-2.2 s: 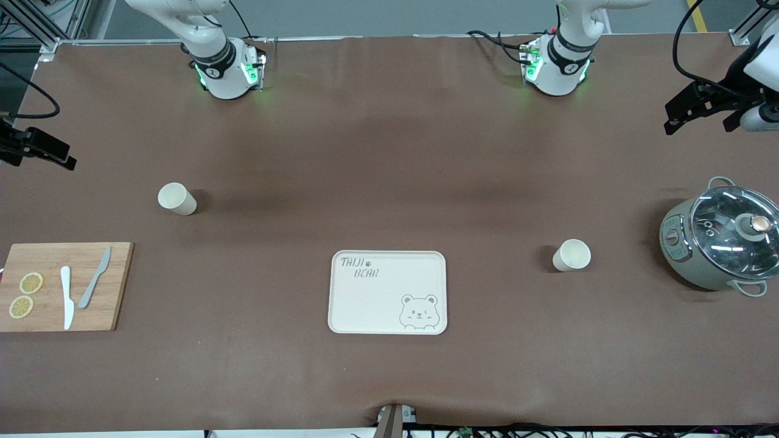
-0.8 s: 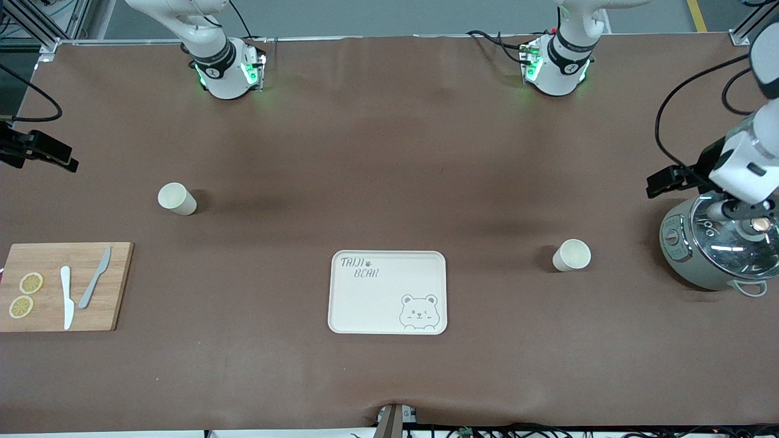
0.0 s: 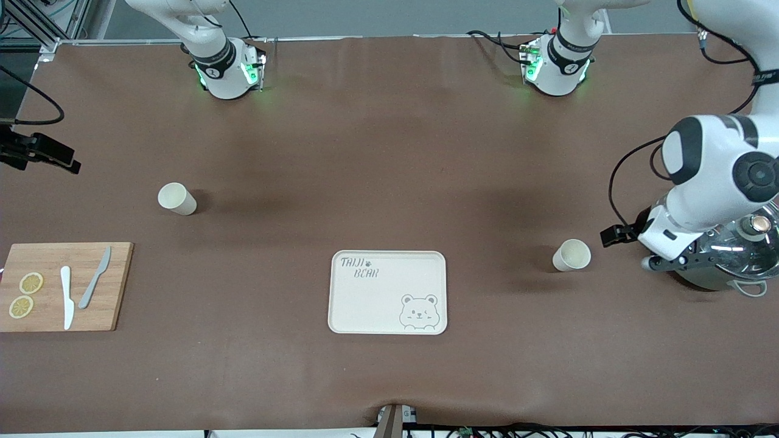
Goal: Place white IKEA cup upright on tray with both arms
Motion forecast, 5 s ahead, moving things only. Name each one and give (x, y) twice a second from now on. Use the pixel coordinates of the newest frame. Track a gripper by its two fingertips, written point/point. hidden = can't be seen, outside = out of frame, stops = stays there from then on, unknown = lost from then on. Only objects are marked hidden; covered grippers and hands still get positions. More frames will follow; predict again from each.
white cup: (178, 198) (178, 198) (178, 198) (178, 198) (178, 198) (178, 198) (178, 198) (177, 195) (170, 191) (158, 190) (155, 192)
white cup: (572, 255) (572, 255) (571, 255) (570, 254) (567, 260) (534, 261) (491, 258) (454, 266) (434, 273) (430, 279) (430, 281)
robot's left gripper: (606, 243)/(642, 240) (590, 254)/(618, 252) (575, 254)/(595, 253) (577, 256)/(583, 255) (579, 262)/(580, 262) (557, 263)/(559, 263) (504, 258)/(505, 258) (459, 268)/(460, 267) (444, 271)/(445, 271) (440, 280)/(442, 279) (436, 289)/(461, 280)
robot's right gripper: (29, 166)/(78, 170) (31, 168)/(79, 171) (65, 184)/(108, 187) (89, 185)/(129, 189) (117, 197)/(152, 202) (123, 196)/(154, 199) (144, 197)/(167, 199) (165, 191)/(166, 192) (156, 186)/(157, 186) (138, 190)/(139, 190) (139, 189)/(140, 189)

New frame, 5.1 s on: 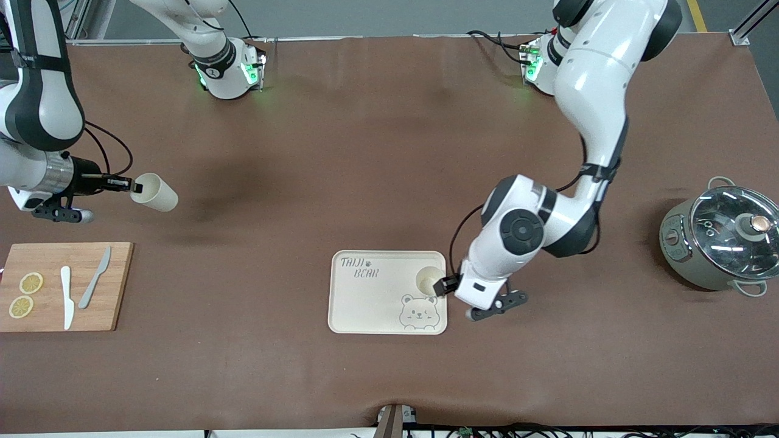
white cup: (155, 192) (159, 189) (166, 192) (202, 210) (268, 240) (333, 269) (350, 269) stops
robot's left gripper: (443, 291)/(474, 280) (517, 284)/(554, 268) (598, 275)/(639, 259) (659, 253)/(703, 238) (704, 231)/(750, 216) (722, 219)/(769, 204) (728, 205)/(778, 191) (727, 191)/(777, 178) (722, 176)/(776, 166) (692, 154)/(748, 147) (688, 148)/(743, 141)
robot's right gripper: (140, 189)/(141, 189) (147, 185)/(148, 185) (149, 187)/(150, 187) (177, 203)/(178, 204) (251, 236)/(252, 236) (326, 265)/(327, 265) (342, 262)/(343, 263) (337, 262)/(342, 266) (325, 258)/(347, 277) (298, 252)/(323, 276) (201, 231)/(228, 260)

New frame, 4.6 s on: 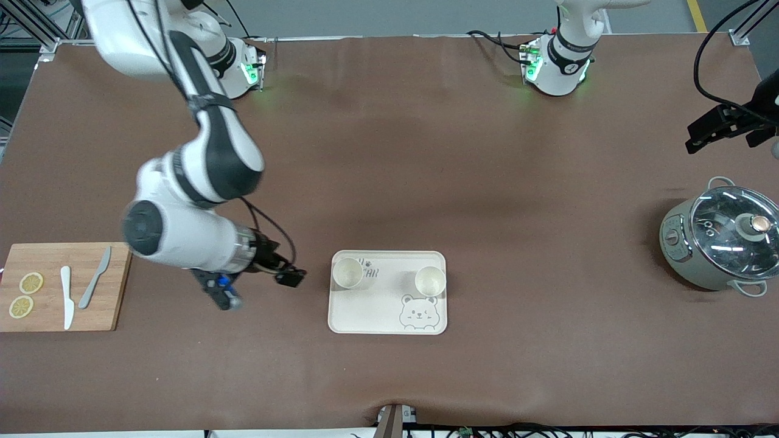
robot's left gripper: (690, 150)/(746, 143) (687, 148)/(742, 142) (685, 150)/(740, 144) (684, 155)/(738, 149) (686, 155)/(740, 149) (688, 155)/(742, 149) (694, 153)/(748, 146) (693, 153)/(748, 146) (691, 153)/(745, 146) (682, 148)/(734, 143) (672, 141)/(725, 137)
robot's right gripper: (278, 248)/(303, 274) (184, 218)/(215, 245) (86, 181)/(123, 197) (45, 151)/(90, 157) (33, 153)/(80, 156) stops

